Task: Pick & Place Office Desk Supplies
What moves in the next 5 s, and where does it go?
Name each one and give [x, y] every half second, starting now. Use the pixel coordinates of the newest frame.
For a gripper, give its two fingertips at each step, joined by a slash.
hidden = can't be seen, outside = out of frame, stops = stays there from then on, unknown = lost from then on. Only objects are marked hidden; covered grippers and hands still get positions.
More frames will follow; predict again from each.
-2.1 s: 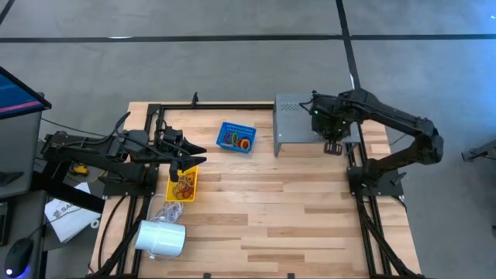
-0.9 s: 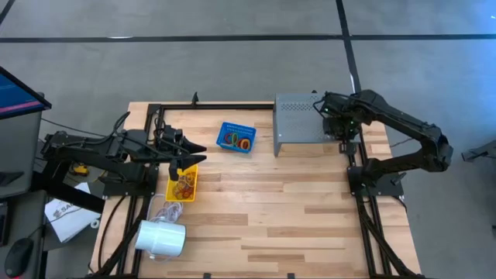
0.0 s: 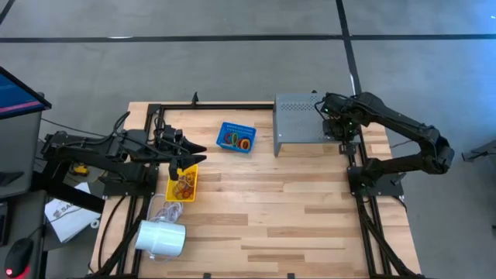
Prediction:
blue basket with colorful bands: [236, 137] [236, 137] [236, 137] [236, 137] [236, 137] [236, 137] [236, 137] [237, 138] [238, 141] [234, 155] [229, 162]
robot's left gripper: [207, 149]/[207, 156] [207, 149]/[207, 156] [207, 149]/[207, 156] [207, 149]/[207, 156] [216, 151]/[216, 159] [230, 141]/[233, 149] [238, 149]/[239, 158] [238, 145]/[239, 154] [237, 153]/[238, 161] [240, 172]/[239, 175] [233, 183]/[232, 185]
robot's right gripper: [340, 137]/[340, 137] [342, 143]/[342, 137] [339, 139]/[340, 132] [339, 136]/[340, 128] [326, 136]/[328, 129] [315, 146]/[317, 140] [309, 152]/[311, 146] [307, 156]/[308, 149] [307, 156]/[308, 149] [305, 160]/[306, 154] [296, 170]/[297, 163]

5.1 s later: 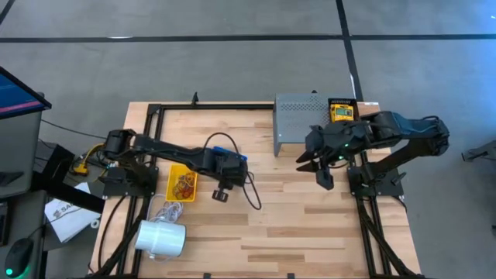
blue basket with colorful bands: [228, 164] [228, 163] [228, 164] [229, 166] [234, 181] [236, 190] [236, 194] [237, 199] [240, 201] stops
robot's left gripper: [235, 179]/[234, 183] [237, 174]/[234, 183] [234, 178]/[232, 186] [234, 183]/[233, 187] [236, 205]/[236, 205] [231, 212]/[231, 212] [229, 216]/[229, 216] [230, 219]/[227, 219] [238, 204]/[228, 212] [225, 191]/[220, 206] [198, 173]/[194, 186]
robot's right gripper: [297, 170]/[297, 163] [299, 167]/[299, 161] [299, 168]/[299, 162] [299, 168]/[299, 162] [299, 172]/[299, 165] [292, 195]/[290, 190] [285, 204]/[283, 198] [286, 205]/[284, 200] [277, 208]/[275, 203] [263, 213]/[261, 207] [249, 223]/[246, 214]

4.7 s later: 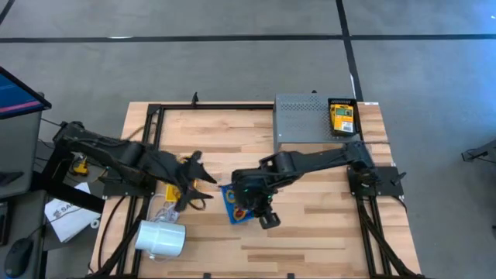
blue basket with colorful bands: [239, 202] [239, 202] [239, 202] [239, 202] [239, 201] [239, 199] [240, 195] [243, 184] [257, 149] [288, 125] [308, 117]
robot's left gripper: [217, 184]/[214, 198] [186, 168]/[181, 180] [175, 163]/[170, 174] [175, 164]/[171, 175] [175, 164]/[170, 175] [175, 164]/[170, 176] [175, 165]/[170, 176] [175, 165]/[170, 177] [175, 163]/[171, 175] [176, 157]/[174, 168] [183, 144]/[183, 156]
robot's right gripper: [253, 216]/[250, 210] [245, 224]/[243, 214] [243, 223]/[241, 216] [249, 222]/[247, 215] [248, 223]/[247, 217] [249, 217]/[249, 216] [247, 216]/[247, 216] [249, 204]/[249, 204] [259, 173]/[259, 173] [287, 148]/[287, 148] [307, 138]/[307, 138]

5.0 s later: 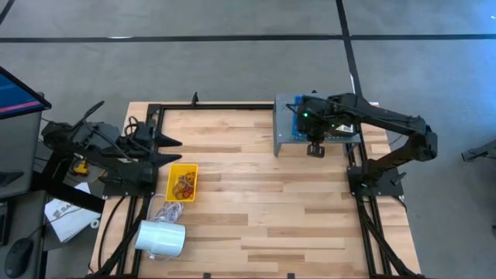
robot's left gripper: [183, 144]/[183, 156] [197, 146]/[199, 157] [198, 143]/[200, 154] stops
robot's right gripper: [307, 138]/[307, 138] [312, 130]/[312, 130] [315, 129]/[315, 129] [310, 135]/[310, 135] [312, 133]/[312, 133] [316, 135]/[316, 135] [318, 137]/[318, 137] [318, 138]/[318, 137] [318, 139]/[318, 134] [319, 140]/[319, 134] [316, 136]/[317, 131]

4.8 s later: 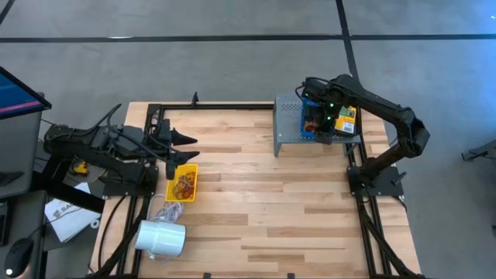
yellow basket with rubber bands: [182, 183] [182, 183] [182, 183] [182, 183] [182, 183] [185, 182] [191, 180] [196, 179] [205, 177] [214, 177] [226, 178]
robot's left gripper: [198, 141]/[200, 152] [199, 145]/[200, 156] [191, 181]/[189, 192] [194, 186]/[192, 196] [188, 196]/[187, 206] [187, 197]/[186, 207] [190, 196]/[190, 204] [202, 197]/[202, 198] [218, 197]/[218, 197] [221, 196]/[221, 196] [233, 198]/[233, 198]
robot's right gripper: [318, 138]/[319, 133] [312, 135]/[313, 129] [301, 133]/[301, 126] [297, 147]/[297, 140] [303, 149]/[304, 141] stops

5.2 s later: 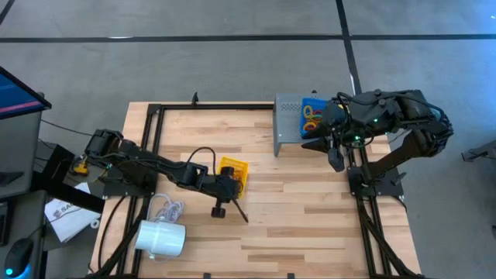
yellow basket with rubber bands: [231, 177] [239, 179] [248, 181] [252, 182] stops
robot's left gripper: [238, 197]/[238, 197] [251, 199]/[251, 199] [259, 201]/[259, 201] [259, 199]/[258, 204] [258, 187]/[257, 199] [245, 180]/[244, 192] [251, 182]/[250, 193] [246, 183]/[243, 194] [244, 178]/[242, 190] [215, 165]/[215, 176] [193, 168]/[191, 177]
robot's right gripper: [301, 146]/[302, 139] [295, 157]/[295, 150] [293, 166]/[293, 159] [294, 170]/[294, 162] [294, 171]/[294, 164] [276, 190]/[275, 182] [280, 189]/[279, 181] [280, 189]/[280, 181] [276, 192]/[276, 184] [256, 201]/[257, 194] [249, 207]/[250, 201]

